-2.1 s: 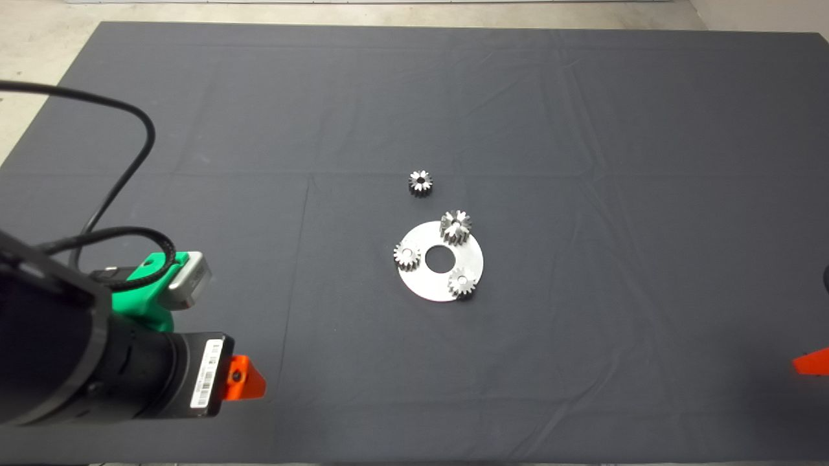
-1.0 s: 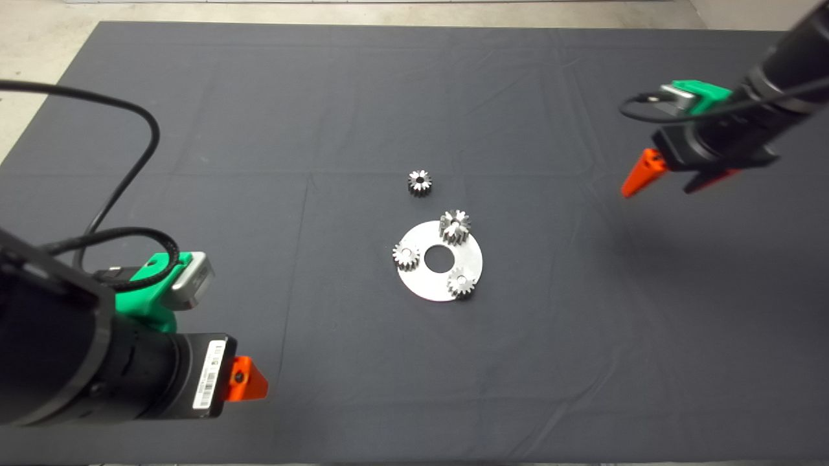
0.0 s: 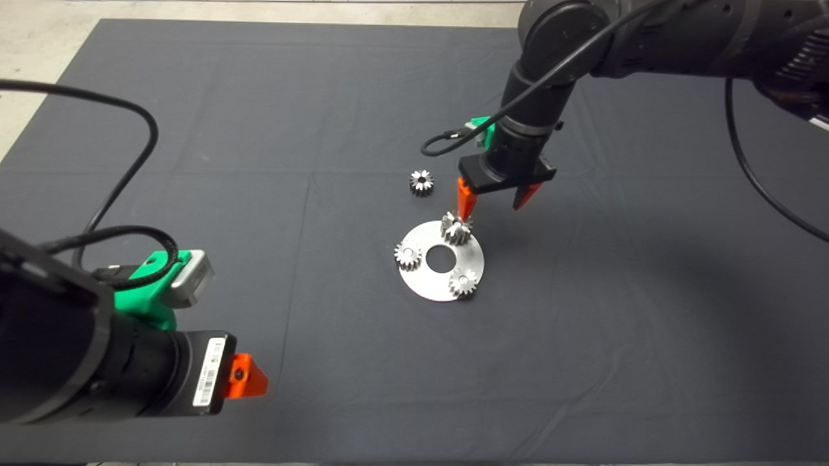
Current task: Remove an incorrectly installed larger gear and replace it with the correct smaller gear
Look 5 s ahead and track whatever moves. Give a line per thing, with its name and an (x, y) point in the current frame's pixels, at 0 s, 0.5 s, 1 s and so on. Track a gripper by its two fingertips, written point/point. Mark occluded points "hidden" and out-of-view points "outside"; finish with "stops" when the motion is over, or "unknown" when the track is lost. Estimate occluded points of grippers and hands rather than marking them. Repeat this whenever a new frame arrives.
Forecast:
robot's right gripper: (469, 217)/(515, 208) (447, 240)/(501, 227) (452, 224)/(502, 212) (442, 227)/(490, 214) (442, 228)/(490, 215) (441, 239)/(489, 227) (442, 244)/(488, 232) (444, 243)/(485, 232) (439, 243)/(472, 233) stops

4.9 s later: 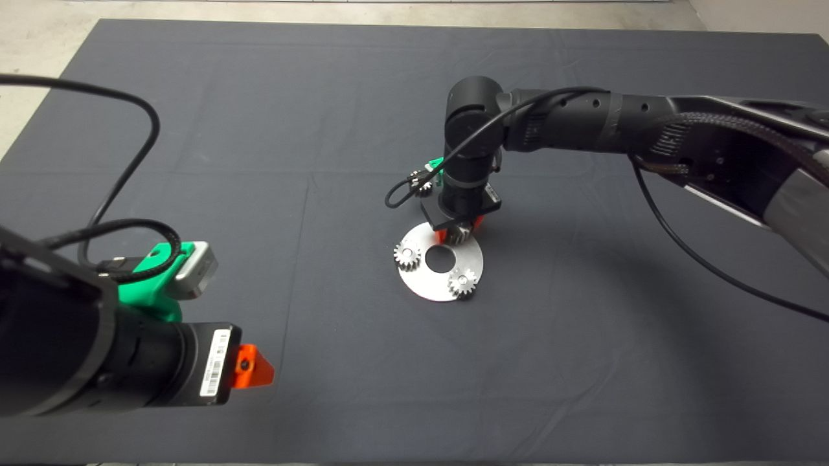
large steel gear: (457, 228) (456, 195) (503, 145) (550, 153) (591, 203) (610, 230) (605, 233) (600, 235) stops
robot's left gripper: (171, 384)/(262, 377) (171, 383)/(262, 377) (175, 379)/(265, 372) (179, 376)/(269, 371) (183, 371)/(271, 366) (183, 371)/(271, 365) (183, 371)/(272, 365) (183, 371)/(272, 365) (186, 377)/(274, 371) stops
robot's right gripper: (443, 238)/(467, 229) (442, 203)/(467, 195) (456, 137)/(485, 130) (597, 201)/(624, 201) (604, 228)/(631, 226) (590, 234)/(617, 231) (584, 233)/(619, 229) (557, 169)/(602, 160) (504, 89)/(560, 84) (441, 129)/(494, 122) (441, 192)/(487, 184)

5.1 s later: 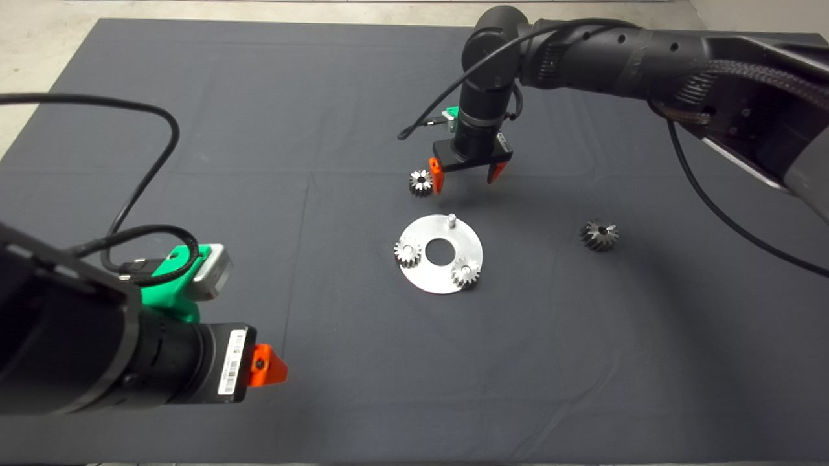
robot's left gripper: (189, 380)/(276, 374) (194, 379)/(280, 373) (198, 382)/(282, 376) (198, 381)/(283, 375) (198, 380)/(283, 375) (201, 381)/(285, 376) stops
robot's right gripper: (440, 190)/(486, 182) (431, 190)/(477, 181) (405, 192)/(449, 177) (408, 188)/(451, 172) (409, 186)/(450, 170) (408, 192)/(448, 175) (409, 187)/(449, 170) (409, 181)/(449, 164) (409, 182)/(448, 165) (412, 186)/(445, 172) (412, 185)/(441, 173)

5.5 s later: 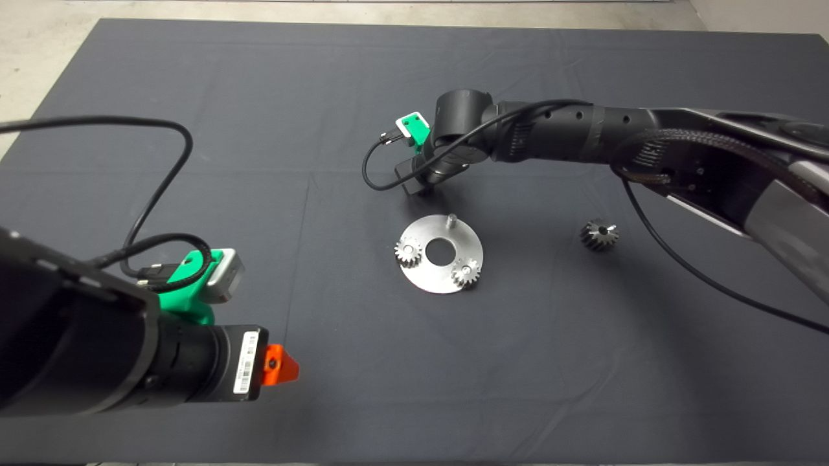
small steel gear: (421, 183) hidden hidden hidden hidden hidden (447, 199) (450, 195) (449, 179) hidden hidden
robot's right gripper: (410, 186)/(435, 175) (411, 188)/(433, 178) (413, 186)/(432, 177) (414, 185)/(431, 177) (420, 188)/(437, 180) (423, 161)/(440, 152) (430, 191)/(448, 183) (448, 206)/(467, 198) (439, 176)/(457, 167) (426, 214)/(445, 204) (431, 211)/(449, 202)

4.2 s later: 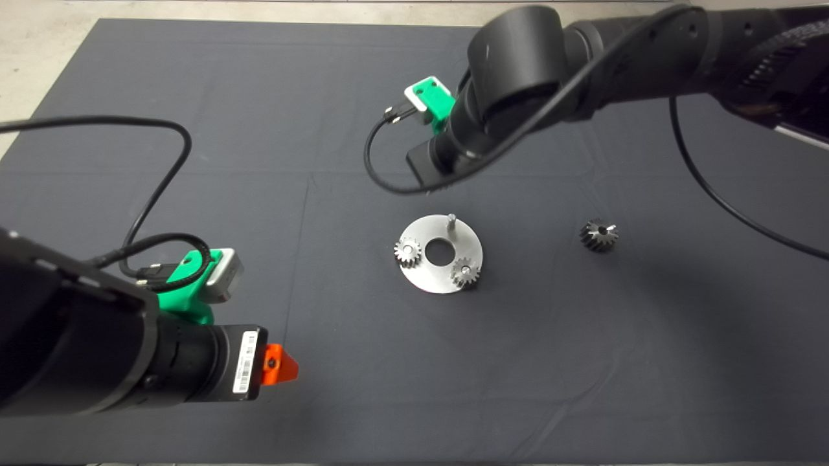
robot's left gripper: (206, 378)/(288, 372) (208, 374)/(289, 367) (209, 372)/(290, 366) (211, 367)/(292, 359) (215, 369)/(295, 361) (217, 366)/(296, 358) (218, 364)/(297, 355) (219, 363)/(297, 354) (222, 361)/(300, 353) (225, 361)/(303, 354) (230, 365)/(308, 359)
robot's right gripper: (426, 186)/(445, 176) (435, 211)/(453, 202) (429, 213)/(447, 204) (428, 220)/(445, 211) (441, 211)/(458, 202) (444, 207)/(461, 199) (444, 215)/(461, 207) stops

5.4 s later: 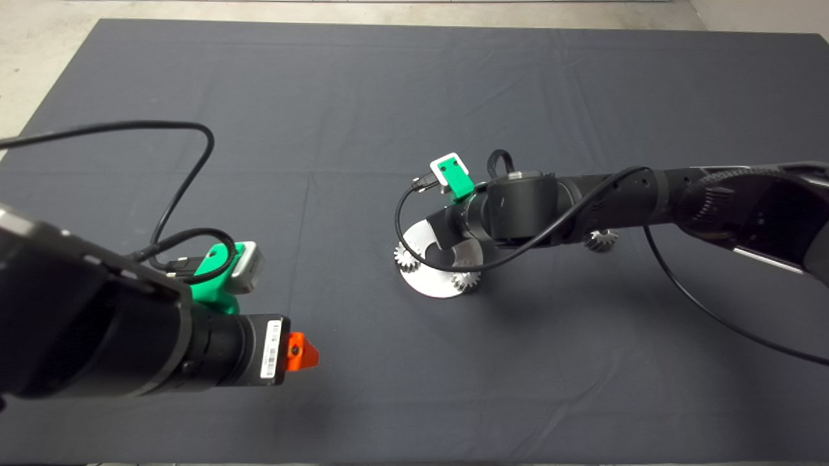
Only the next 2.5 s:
robot's left gripper: (232, 365)/(309, 359) (232, 364)/(310, 358) (232, 363)/(309, 356) (229, 364)/(306, 357) (270, 378)/(347, 388) (259, 384)/(339, 383)
robot's right gripper: (442, 223)/(460, 215) (441, 222)/(463, 212) (451, 210)/(478, 198) (581, 141)/(620, 129) (694, 241)/(737, 234) (663, 249)/(703, 238)

